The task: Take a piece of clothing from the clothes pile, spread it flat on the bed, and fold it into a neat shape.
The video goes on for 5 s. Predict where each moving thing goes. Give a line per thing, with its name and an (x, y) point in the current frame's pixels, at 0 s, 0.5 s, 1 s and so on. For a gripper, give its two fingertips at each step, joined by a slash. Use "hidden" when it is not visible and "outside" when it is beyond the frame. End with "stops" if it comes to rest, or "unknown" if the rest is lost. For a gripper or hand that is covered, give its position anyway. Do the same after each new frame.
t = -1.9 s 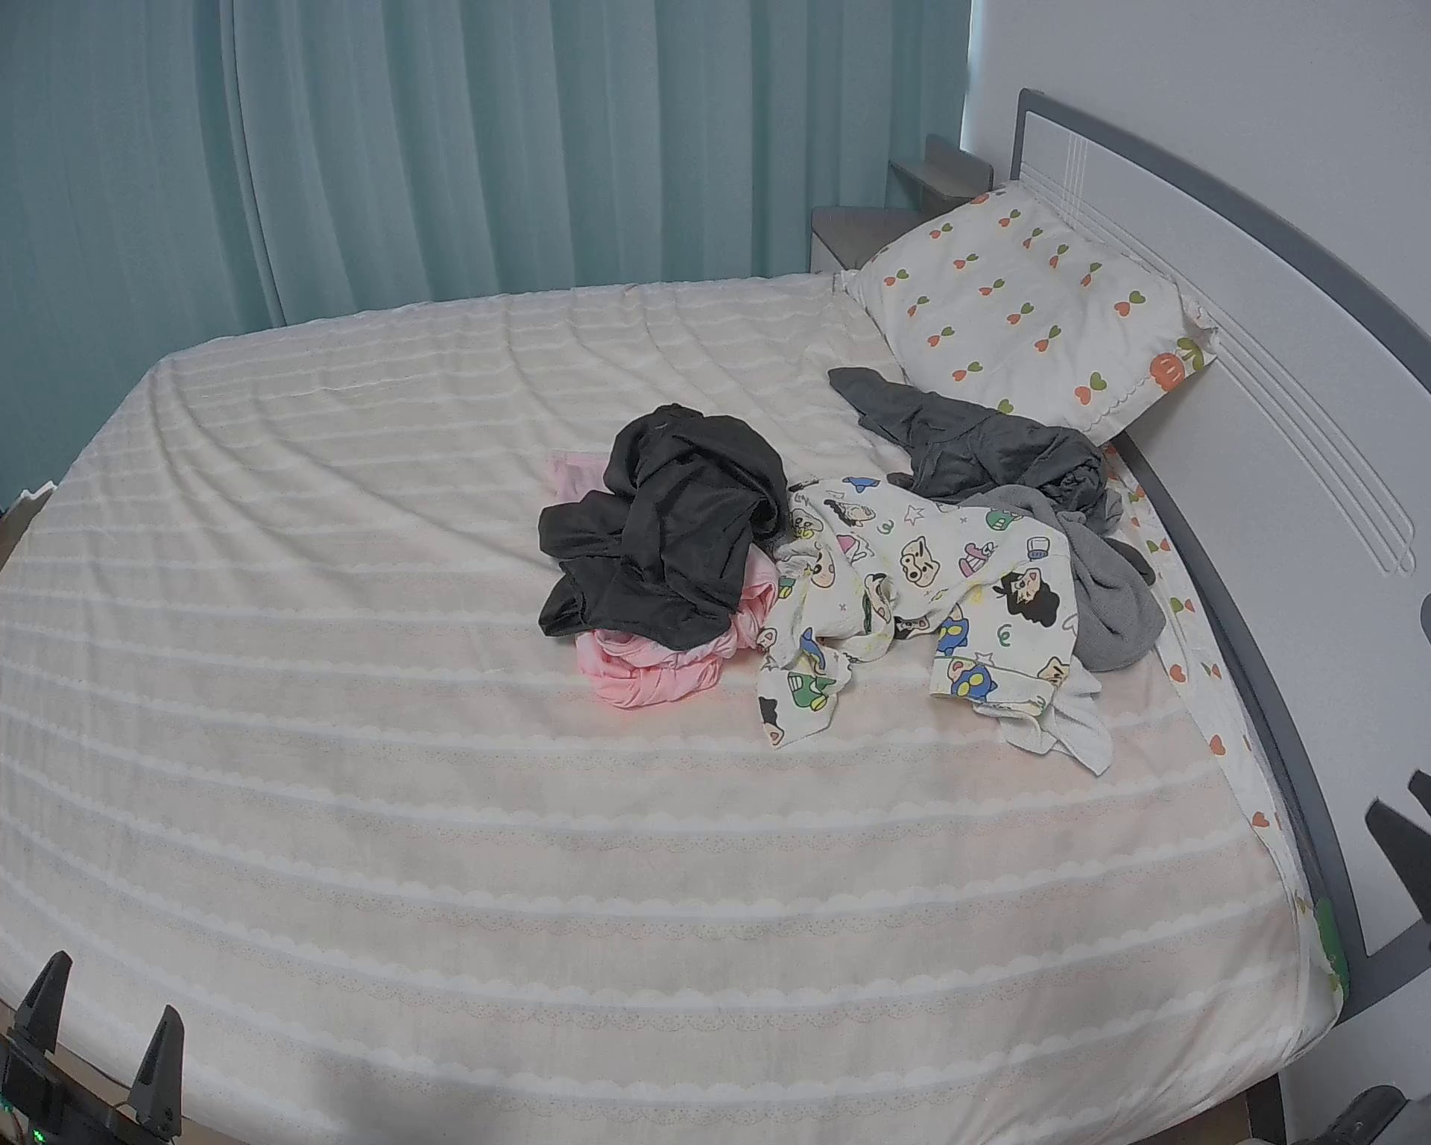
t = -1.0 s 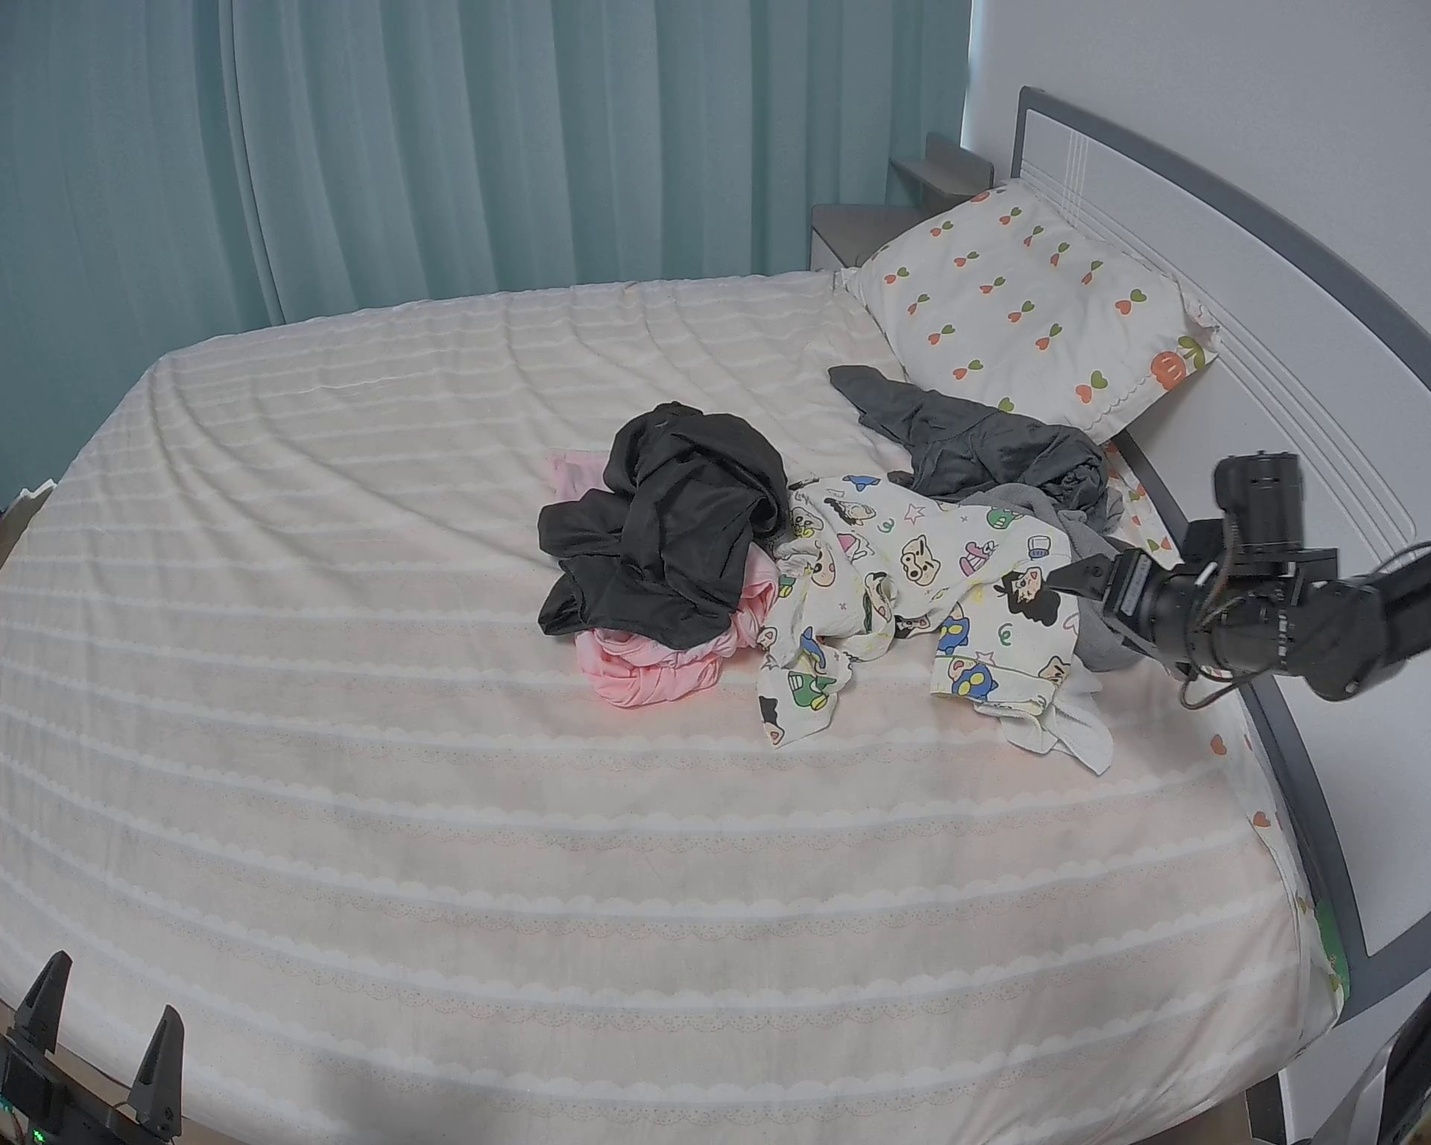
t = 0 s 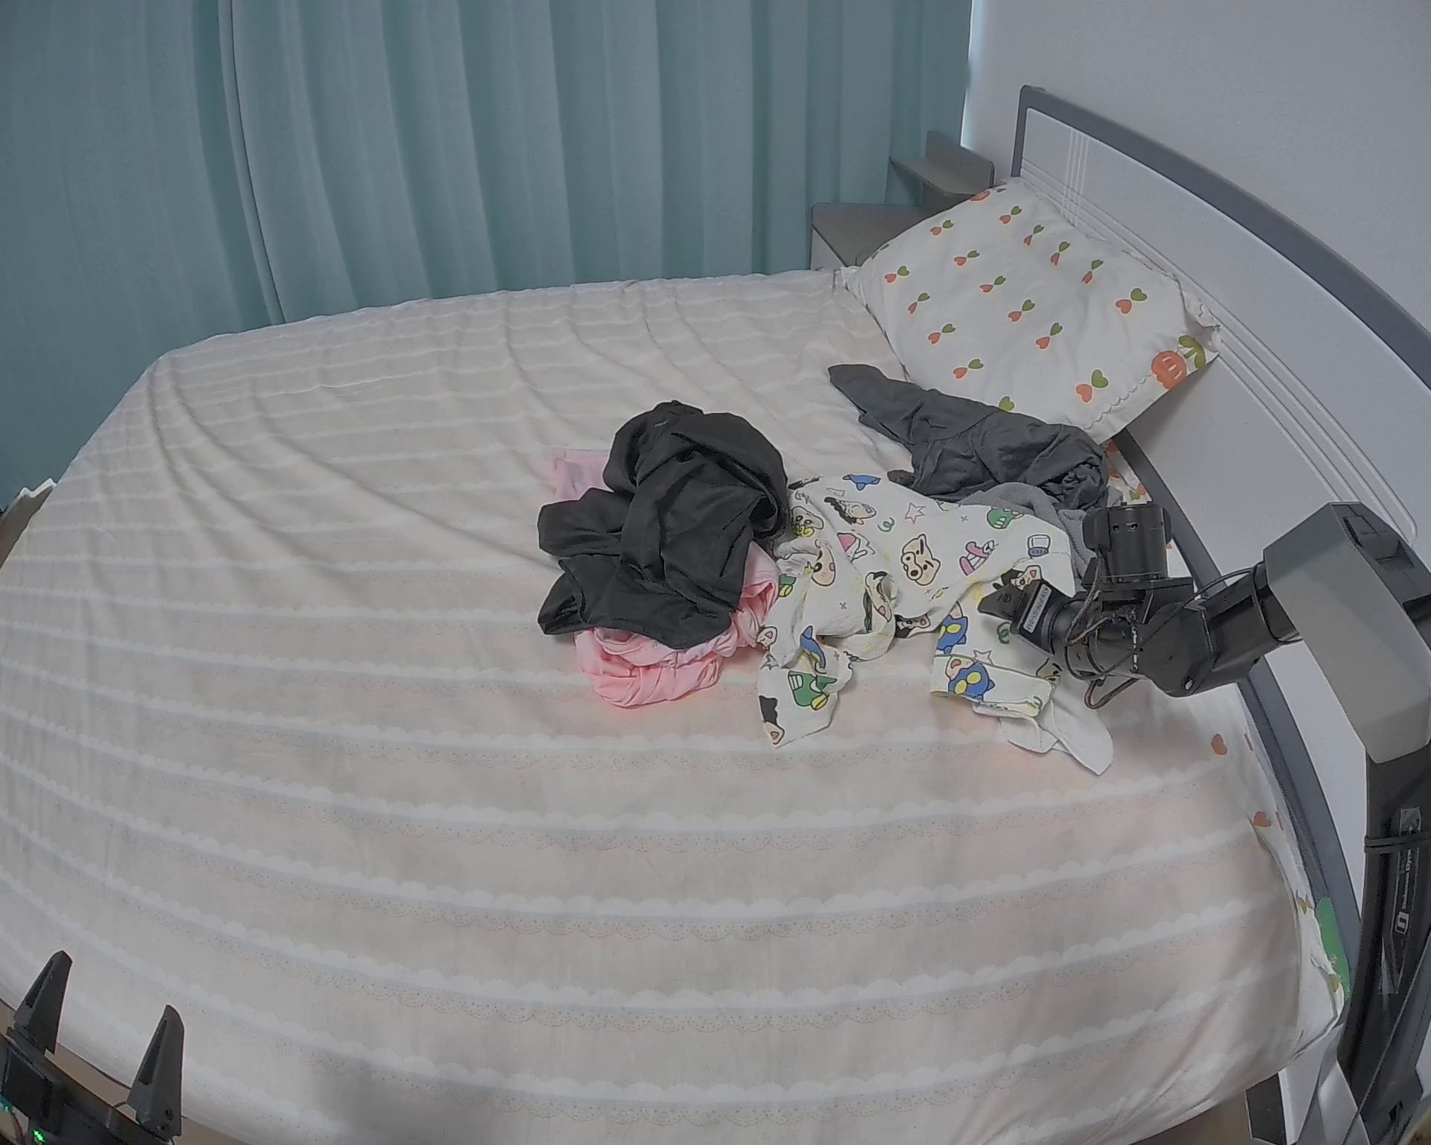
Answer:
white cartoon-print pajama shirt: (917, 588) (917, 588) (917, 588) (917, 588) (915, 588) (916, 597) (915, 604) (914, 606) (912, 604) (912, 604) (908, 624)
robot's right gripper: (984, 608)/(1055, 654) (975, 604)/(1049, 642) (1002, 630)/(1079, 664) (974, 605)/(1051, 638) (968, 620)/(1024, 637) (1008, 652)/(1014, 654) (998, 688)/(1066, 700) (958, 657)/(1050, 661) (966, 636)/(1049, 632) (1002, 640)/(1007, 640) (965, 638)/(969, 640)

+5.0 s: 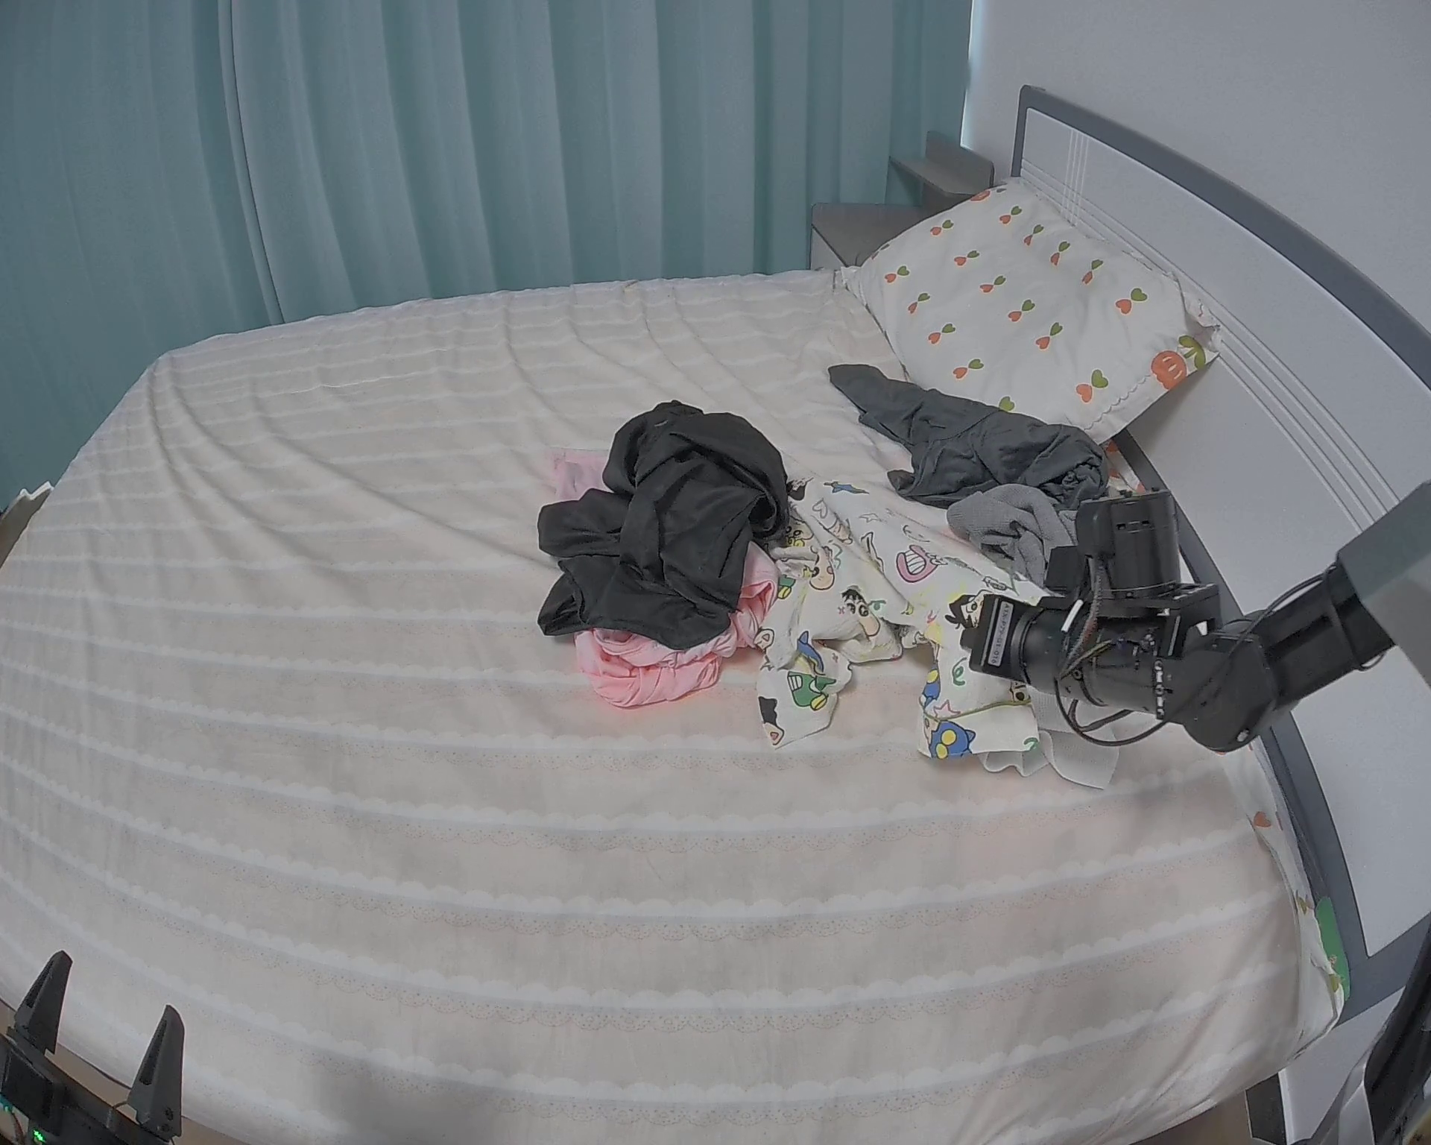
white cartoon-print pajama shirt: (908, 624) (943, 635) (999, 650) (1046, 694) (1035, 660) (939, 593) (905, 591) (894, 590) (957, 604) (1024, 698) (931, 584)
robot's left gripper: (69, 957)/(170, 1009) (69, 957)/(170, 1009) (72, 956)/(176, 1014) (56, 874)/(139, 982) (346, 907)/(424, 1049) (592, 922)/(677, 1047) (637, 865)/(752, 951) (665, 867)/(778, 932) (730, 866)/(735, 867) (624, 670)/(630, 670) (533, 386)/(540, 383)
robot's right gripper: (965, 638)/(969, 640) (1044, 583)/(1047, 585) (1133, 495)/(1132, 498) (1197, 387)/(1193, 393) (1124, 276)/(1120, 285) (966, 187)/(966, 198) (924, 185)/(925, 196) (927, 182)/(928, 194) (1018, 215)/(1018, 225) (1217, 344)/(1216, 351) (1266, 316)/(1266, 321)

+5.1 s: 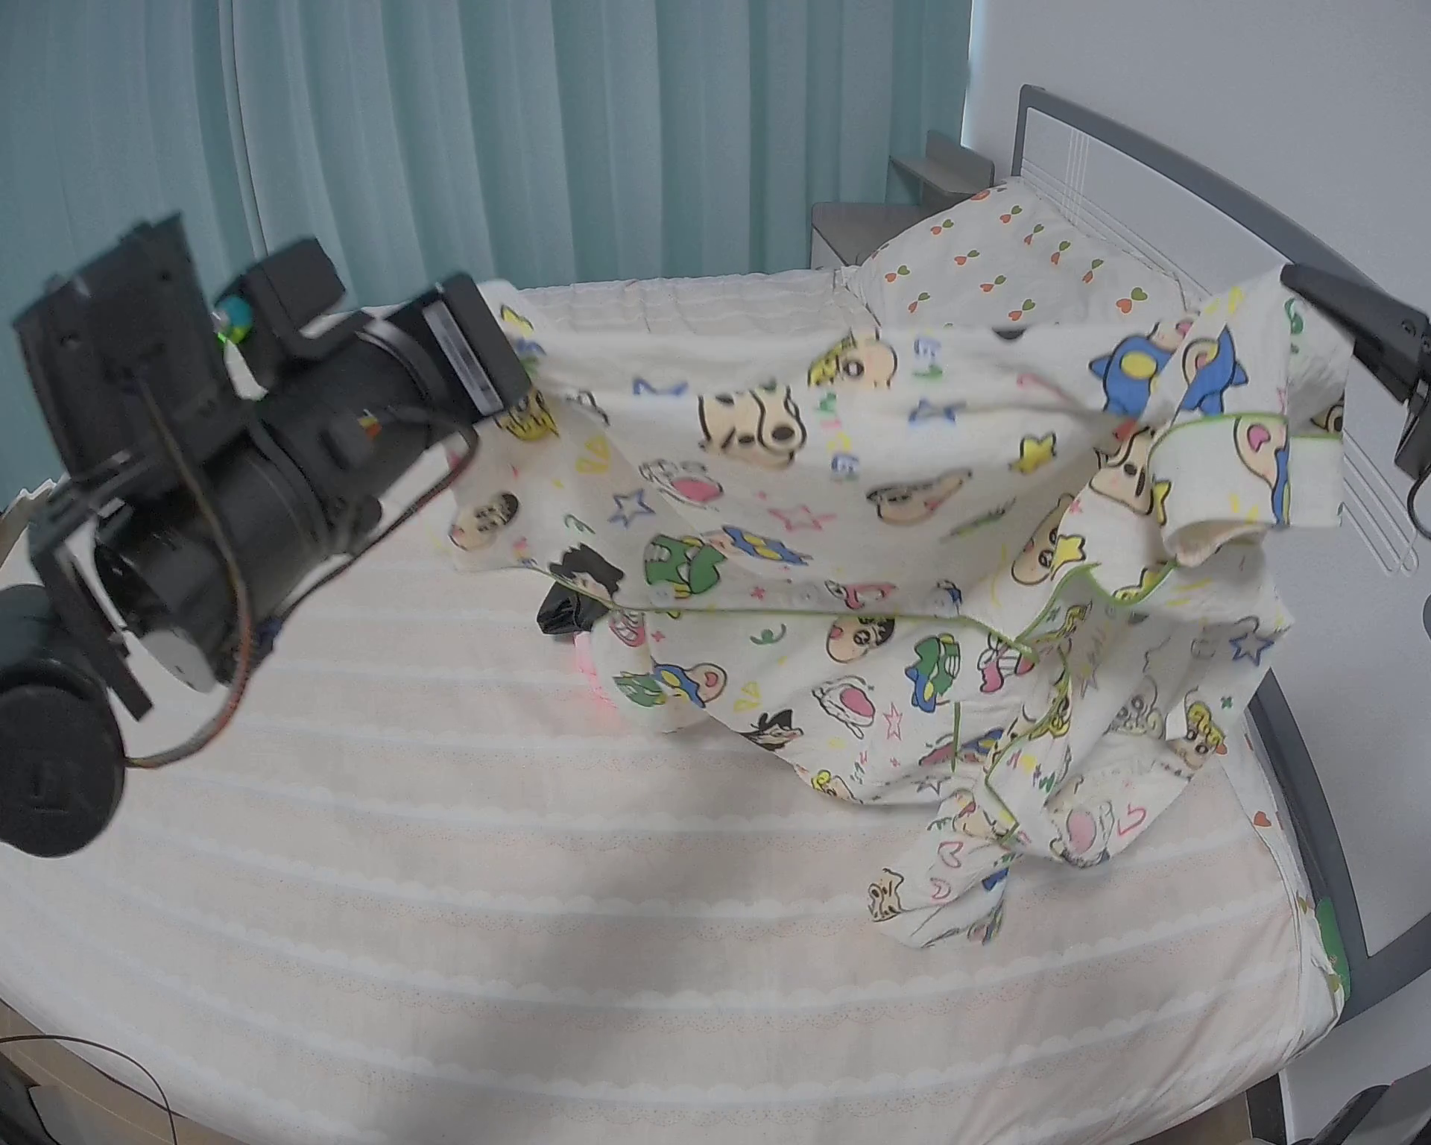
white cartoon-print pajama shirt: (912, 561) (863, 552) (873, 619) (875, 605) (863, 590) (846, 602) (843, 602) (816, 602) (801, 622) (786, 628) (771, 635)
robot's left gripper: (497, 297)/(504, 294) (445, 348)/(451, 345) (440, 415)/(448, 413) (423, 432)/(430, 430) (373, 436)/(379, 434) (353, 432)/(359, 430) (330, 424)/(337, 421) (310, 413)/(315, 410) (271, 390)/(277, 387) (245, 380)/(251, 377) (234, 384)/(240, 380)
robot's right gripper: (1288, 262)/(1288, 268) (1322, 250)/(1321, 256) (1309, 331)/(1308, 336) (1310, 337)/(1309, 343) (1313, 334)/(1312, 339) (1304, 338)/(1303, 344) (1304, 337)/(1303, 343) (1286, 333)/(1285, 339) (1253, 342)/(1251, 348) (1222, 335)/(1220, 341) (1207, 344)/(1204, 350)

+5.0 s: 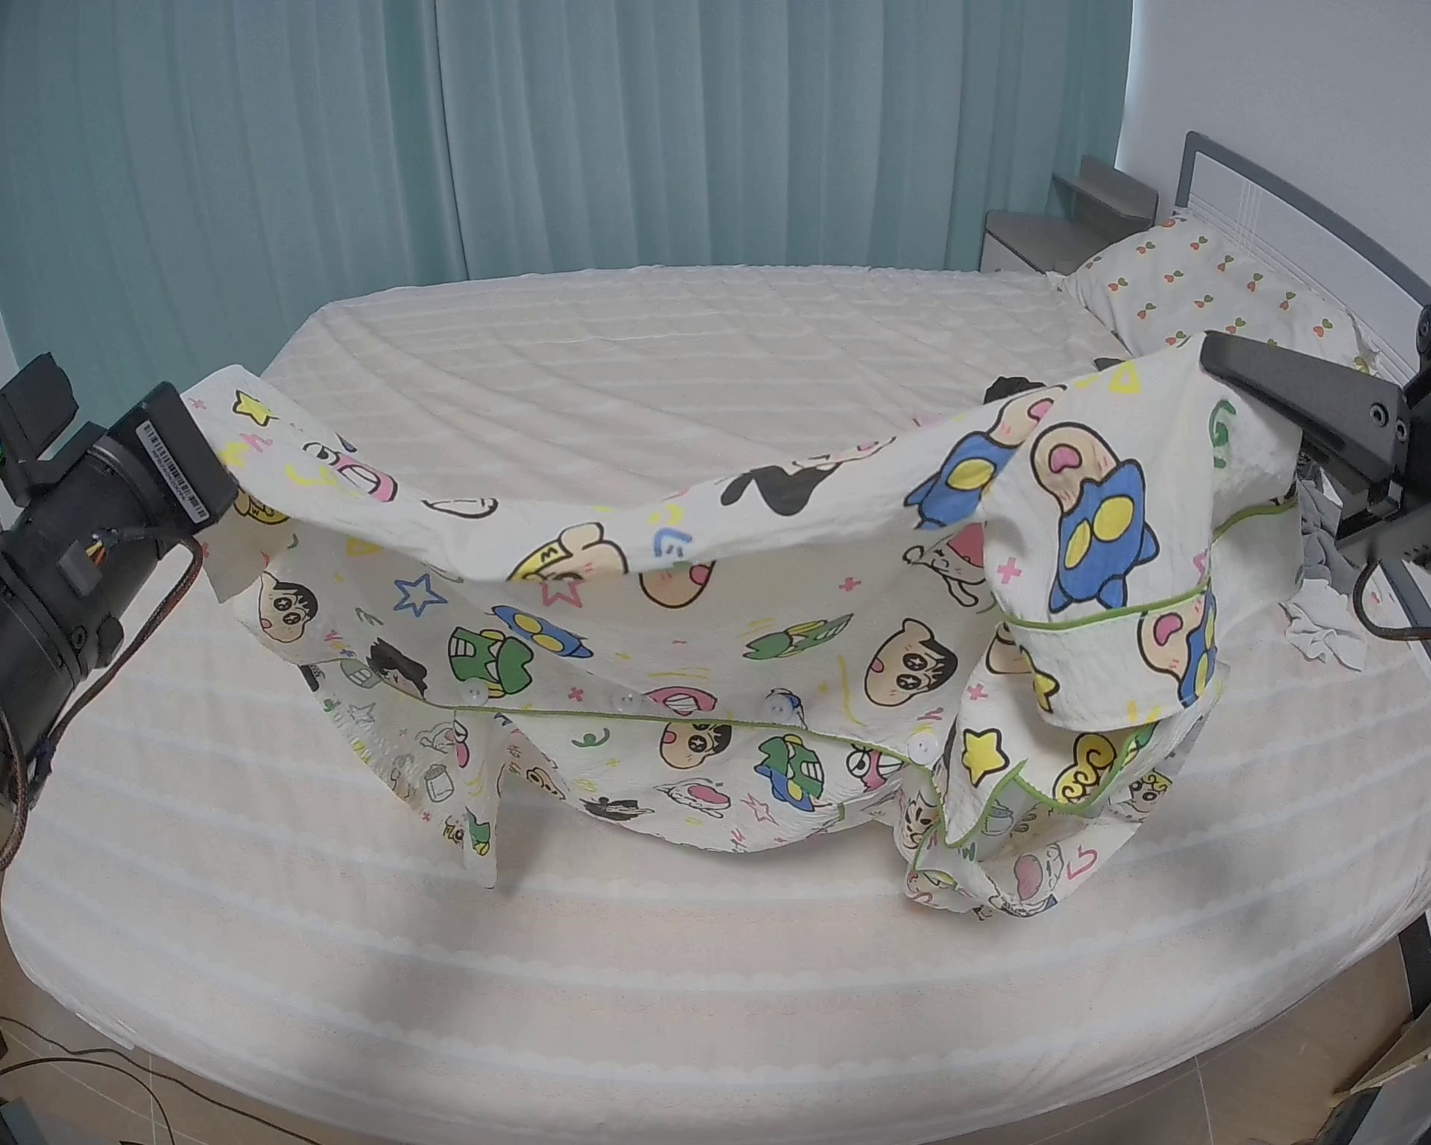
white cartoon-print pajama shirt: (771, 635) (769, 646) (774, 637) (765, 617) (762, 666) (759, 716) (756, 765) (738, 798) (725, 834) (717, 843) (713, 850)
robot's left gripper: (234, 384)/(240, 380) (222, 388)/(227, 385) (197, 412)/(201, 409) (160, 410)/(164, 407) (159, 466)/(163, 464) (258, 555)/(263, 554) (366, 516)/(372, 514) (454, 511)/(459, 510) (492, 573)/(496, 572) (490, 602)/(494, 601) (476, 623)/(480, 621)
robot's right gripper: (1207, 344)/(1204, 350) (1215, 352)/(1213, 358) (1289, 366)/(1284, 371) (1379, 374)/(1373, 378) (1366, 354)/(1360, 359) (1205, 452)/(1205, 454) (1100, 470)/(1103, 472) (1016, 482)/(1020, 484) (940, 556)/(960, 564) (925, 535)/(975, 599) (959, 579)/(1005, 649)

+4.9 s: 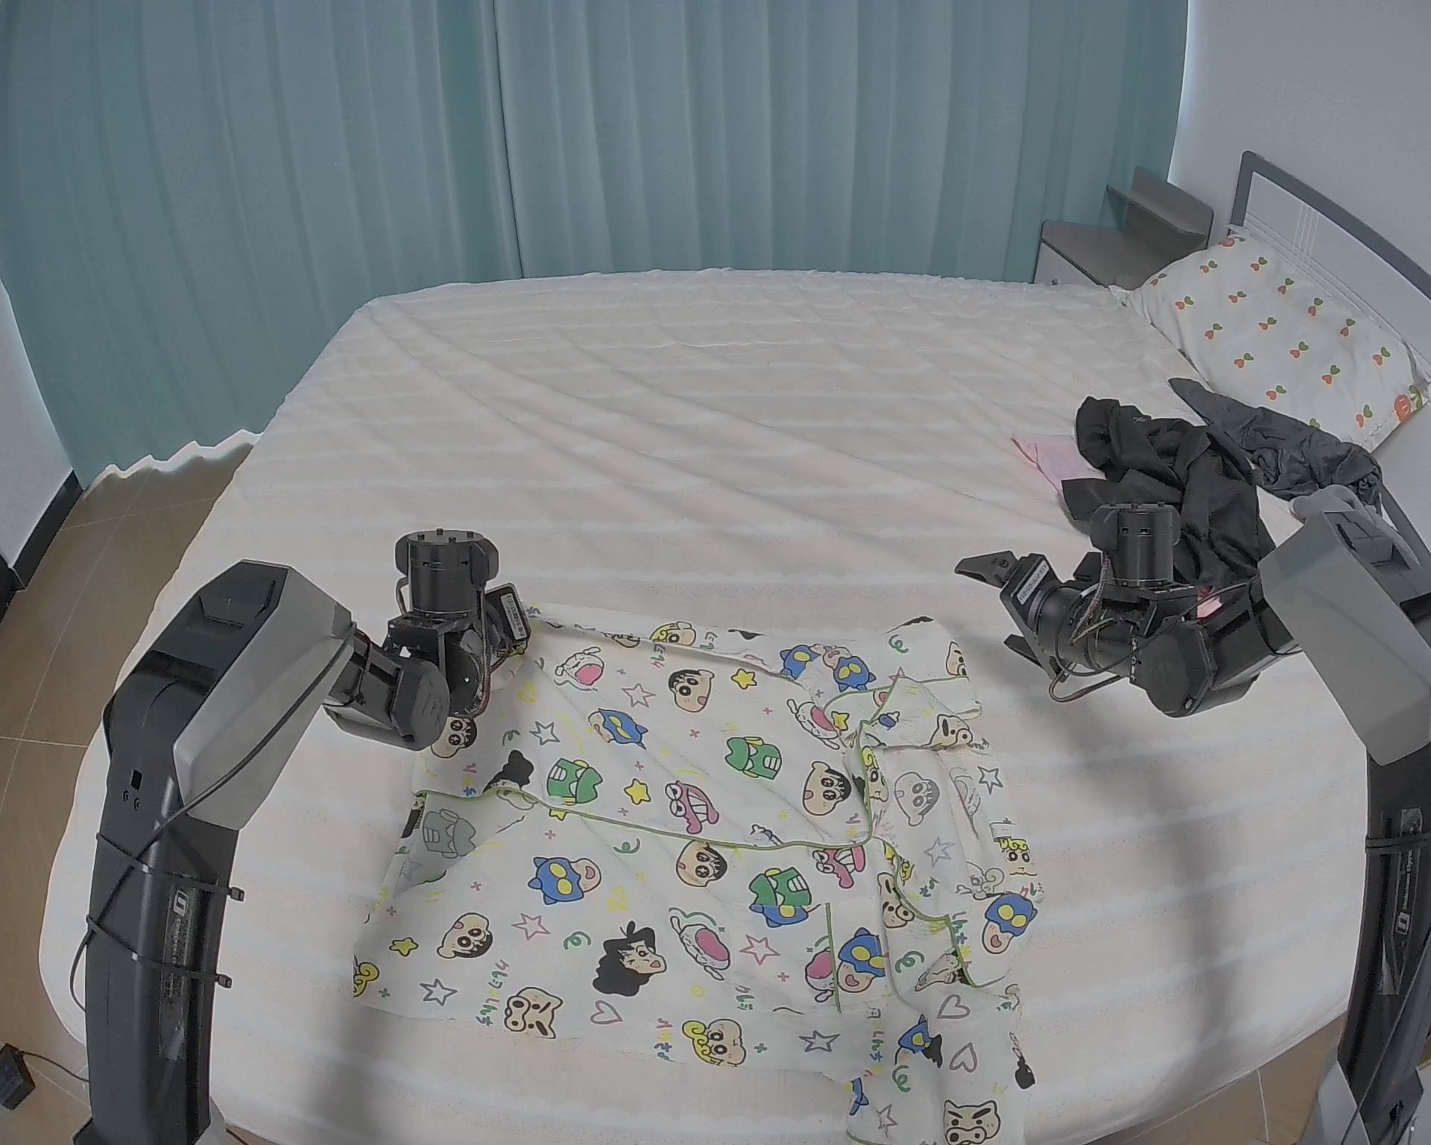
robot's left gripper: (473, 610)/(477, 609) (476, 612)/(501, 604) (419, 601)/(510, 598) (345, 515)/(431, 537) (360, 609)/(446, 591) (376, 731)/(443, 671) (406, 797)/(447, 715) (411, 813)/(452, 731) (411, 817)/(453, 736) (411, 821)/(455, 743) (415, 832)/(466, 759)
robot's right gripper: (965, 572)/(1011, 641) (897, 631)/(958, 694) (895, 672)/(964, 727) (895, 694)/(966, 745) (926, 711)/(994, 761) (971, 761)/(1034, 799) (971, 787)/(1025, 822) (965, 774)/(1009, 817) (995, 803)/(997, 805) (1046, 796)/(1047, 798) (1087, 784)/(1089, 786)

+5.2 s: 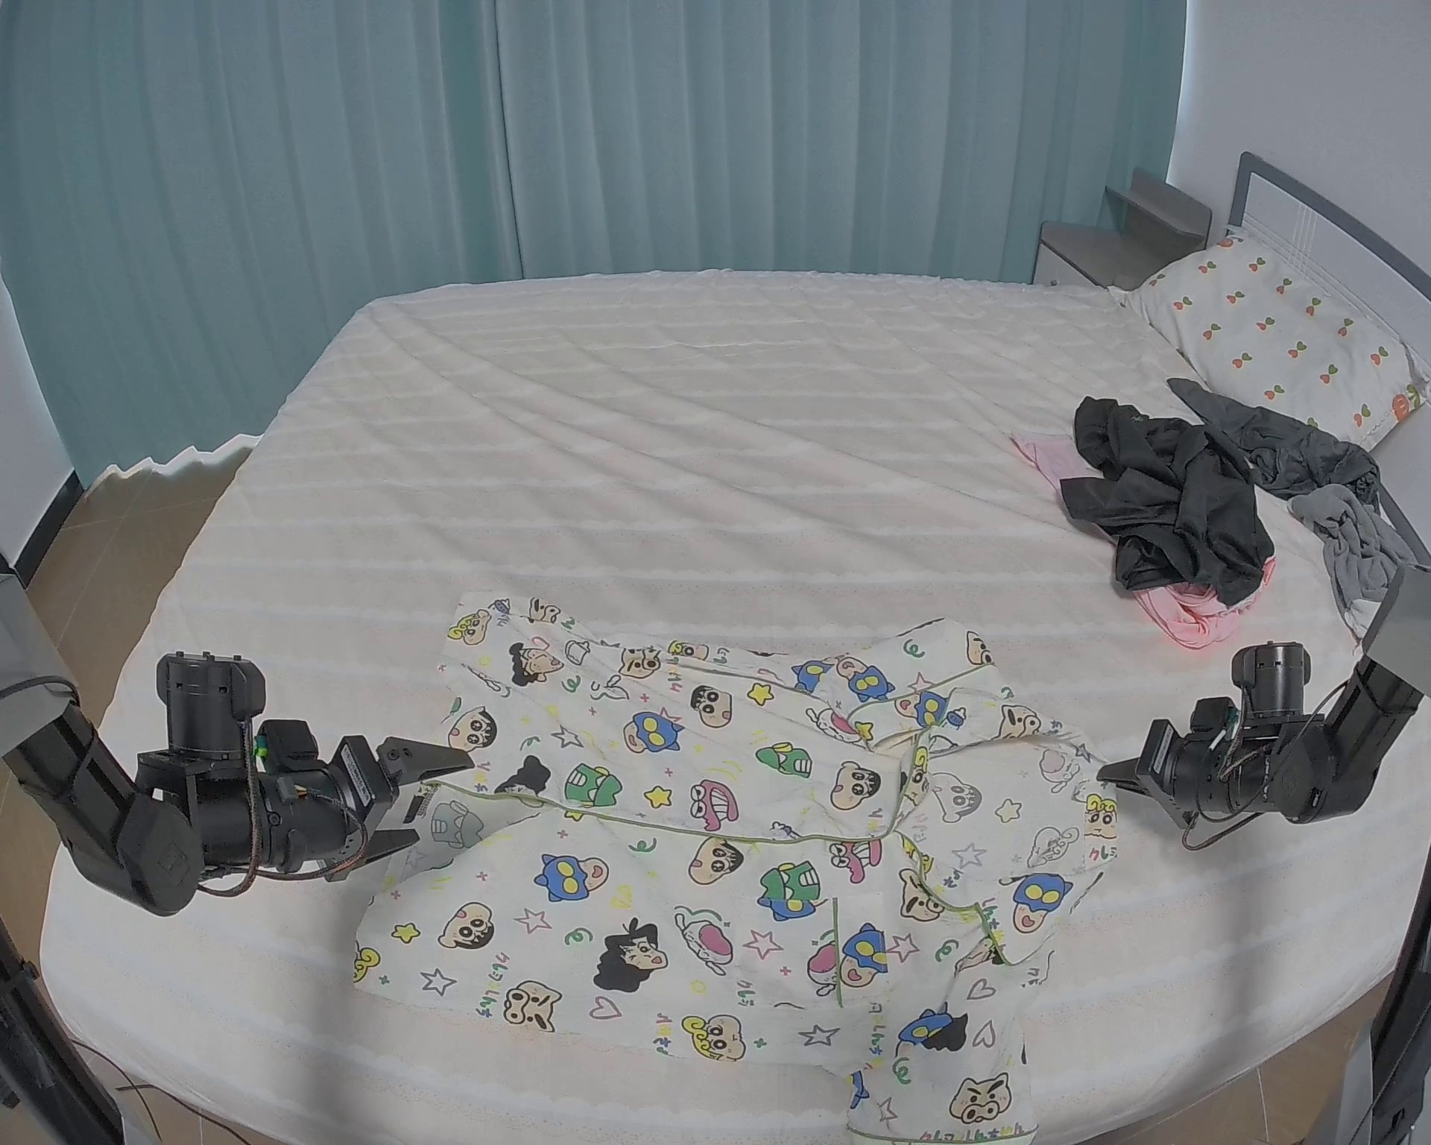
robot's right gripper: (1103, 774)/(1104, 776) (1127, 761)/(1129, 763) (1133, 762)/(1144, 775) (1099, 670)/(1141, 729) (885, 647)/(943, 717) (896, 710)/(959, 771) (896, 718)/(957, 776) (870, 740)/(933, 792) (877, 713)/(940, 769) (849, 660)/(919, 718) (841, 685)/(916, 739)

